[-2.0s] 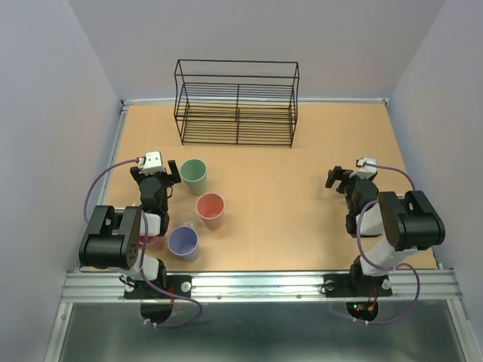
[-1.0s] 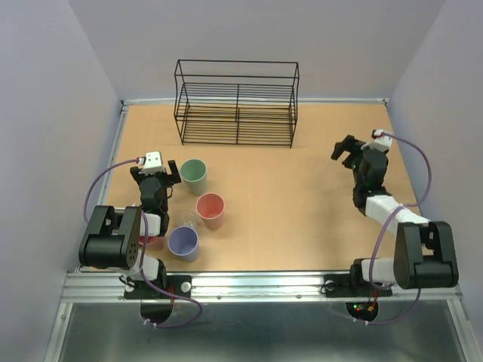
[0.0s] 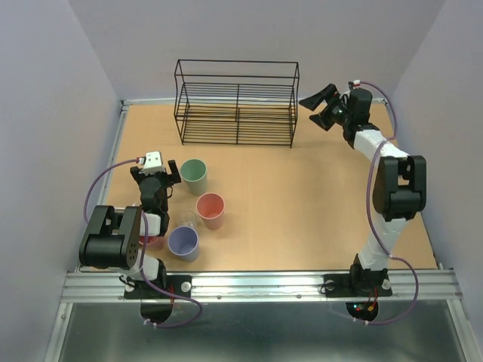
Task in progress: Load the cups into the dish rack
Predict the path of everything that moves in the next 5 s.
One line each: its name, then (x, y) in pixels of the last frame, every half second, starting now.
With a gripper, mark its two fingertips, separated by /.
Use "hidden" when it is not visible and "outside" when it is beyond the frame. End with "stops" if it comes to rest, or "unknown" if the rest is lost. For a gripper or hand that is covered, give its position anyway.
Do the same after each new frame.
black wire dish rack: (237, 105) (237, 105) (237, 105) (238, 109) (240, 125) (243, 139) (246, 147) stops
robot's left gripper: (147, 167)/(171, 163) (147, 167)/(171, 163) (147, 167)/(171, 163) (147, 167)/(171, 163) (147, 167)/(171, 163) (147, 167)/(171, 163) (147, 167)/(171, 163) (147, 167)/(171, 163) (146, 167)/(171, 163) (129, 151)/(154, 142) (119, 157)/(141, 139)
robot's right gripper: (299, 103)/(308, 117) (282, 105)/(291, 118) (279, 110)/(283, 115) (279, 116)/(284, 121) (284, 137)/(289, 141) (289, 157)/(294, 161) (292, 166)/(297, 169) (292, 160)/(308, 167) (312, 159)/(334, 168) (320, 167)/(343, 176) (321, 166)/(344, 177)

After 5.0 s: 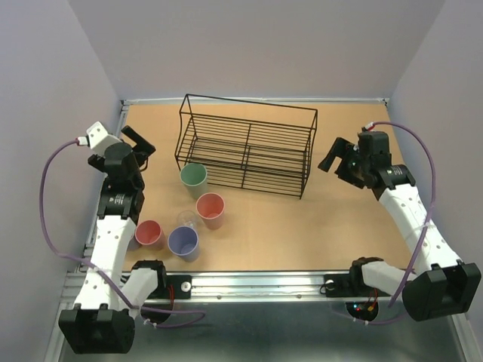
tall pink cup: (211, 210) (211, 210) (211, 210) (211, 210) (211, 210) (211, 205) (226, 184) (248, 157) (254, 140) (251, 133) (241, 121)
robot's left gripper: (119, 156)/(141, 138) (144, 169)/(166, 154) (162, 204)/(183, 193) (184, 218)/(205, 211) (190, 212)/(203, 207) (197, 207)/(197, 207) (208, 185)/(208, 185) (225, 155)/(225, 155) (233, 138)/(233, 138) (230, 137)/(230, 137) (225, 135)/(226, 134)
robot's right gripper: (319, 166)/(342, 177) (320, 183)/(340, 196) (322, 191)/(343, 202) (318, 193)/(340, 202) (319, 194)/(341, 203) (319, 194)/(342, 202) (310, 167)/(324, 175) (307, 126)/(305, 138) (283, 118)/(279, 129) (265, 118)/(261, 129) (255, 108)/(254, 118)

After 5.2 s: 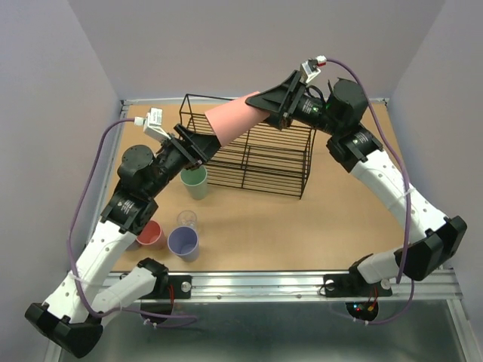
tall pink cup: (238, 117) (265, 74) (294, 108) stops
robot's left gripper: (214, 143)/(225, 137) (182, 182)/(198, 174) (181, 194)/(197, 186) (185, 194)/(202, 187) (188, 198)/(205, 192) (192, 195)/(208, 189) (193, 194)/(210, 187) (192, 194)/(208, 188) (178, 197)/(197, 189) (170, 187)/(188, 179) (183, 181)/(184, 181)
robot's right gripper: (248, 98)/(251, 109) (269, 58)/(282, 67) (295, 91)/(313, 95) (298, 90)/(317, 93) (290, 88)/(309, 91) (285, 97)/(305, 101) (285, 98)/(310, 102) (297, 86)/(323, 91) (316, 84)/(343, 91) (321, 103)/(347, 108) (318, 104)/(343, 109)

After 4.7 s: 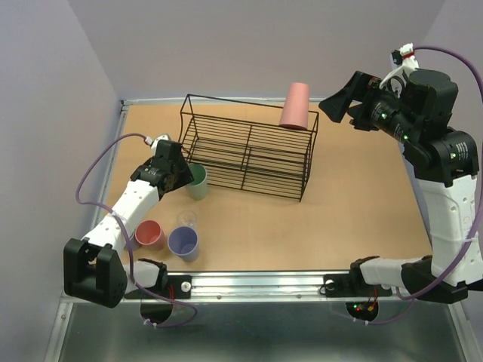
tall green cup: (194, 180) (198, 183) (194, 173) (201, 123) (198, 110) (197, 100) (199, 95) (237, 77) (256, 99) (260, 104) (255, 102)
robot's left gripper: (177, 184)/(189, 178) (183, 183)/(183, 183) (178, 175)/(178, 175) (177, 124)/(177, 124) (176, 108)/(176, 108) (173, 105)/(173, 105) (177, 105)/(180, 105) (174, 158)/(181, 156) (175, 175)/(180, 174) (181, 177)/(186, 176) (183, 177)/(188, 176)
robot's right gripper: (321, 103)/(346, 109) (317, 104)/(342, 109) (307, 98)/(327, 103) (251, 80)/(254, 90) (220, 82)/(224, 94) (205, 78)/(203, 93) (202, 77)/(203, 89) (243, 53)/(255, 65) (251, 91)/(270, 96) (253, 92)/(273, 95) (247, 92)/(267, 93)

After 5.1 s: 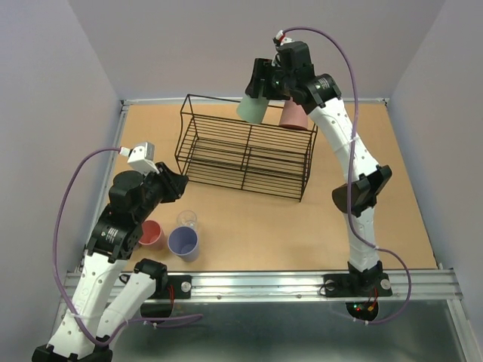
tall lavender cup: (184, 243) (184, 243) (184, 243) (184, 243) (184, 243) (184, 243) (184, 243) (184, 243) (193, 238) (211, 163) (217, 124)
robot's left gripper: (183, 178)/(188, 177) (184, 178)/(189, 177) (184, 178)/(189, 177) (181, 181)/(186, 180) (184, 206)/(193, 203) (159, 201)/(179, 193) (142, 201)/(163, 189) (143, 201)/(162, 189) (142, 201)/(162, 189) (142, 174)/(167, 159) (184, 124)/(189, 120)
robot's right gripper: (246, 92)/(266, 93) (241, 98)/(263, 99) (239, 101)/(261, 101) (248, 87)/(272, 88) (246, 100)/(270, 97) (202, 211)/(221, 196) (191, 232)/(210, 221) (189, 234)/(195, 231) (202, 231)/(202, 231) (228, 156)/(228, 156) (241, 122)/(241, 122)

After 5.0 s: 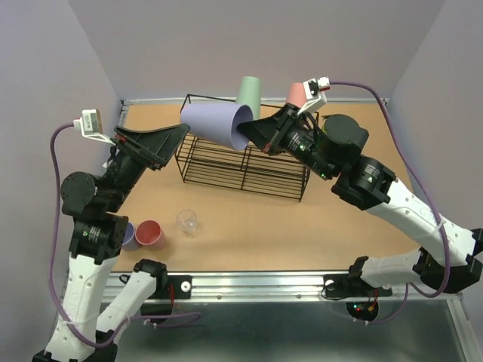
tall green cup: (247, 100) (247, 100) (247, 100) (247, 100) (247, 100) (247, 100) (247, 100) (247, 100) (248, 100) (254, 101) (265, 102)
tall lavender cup: (217, 124) (209, 112) (205, 108) (198, 111) (206, 76) (204, 91) (203, 90) (217, 94) (221, 95) (226, 96) (236, 98)
robot's left gripper: (184, 124)/(189, 120) (189, 115)/(179, 118) (189, 107)/(179, 111) (186, 97)/(182, 98) (191, 64)/(203, 60) (190, 76)/(211, 74) (192, 75)/(214, 75) (205, 81)/(226, 83) (216, 84)/(237, 87) (220, 86)/(240, 88) (233, 89)/(253, 90)
robot's right gripper: (241, 122)/(241, 122) (231, 116)/(231, 116) (222, 117)/(222, 117) (215, 120)/(215, 120) (236, 139)/(246, 145) (310, 157)/(319, 165) (320, 170)/(332, 179) (323, 174)/(336, 184) (323, 175)/(337, 185) (326, 176)/(339, 186) (330, 178)/(343, 188)

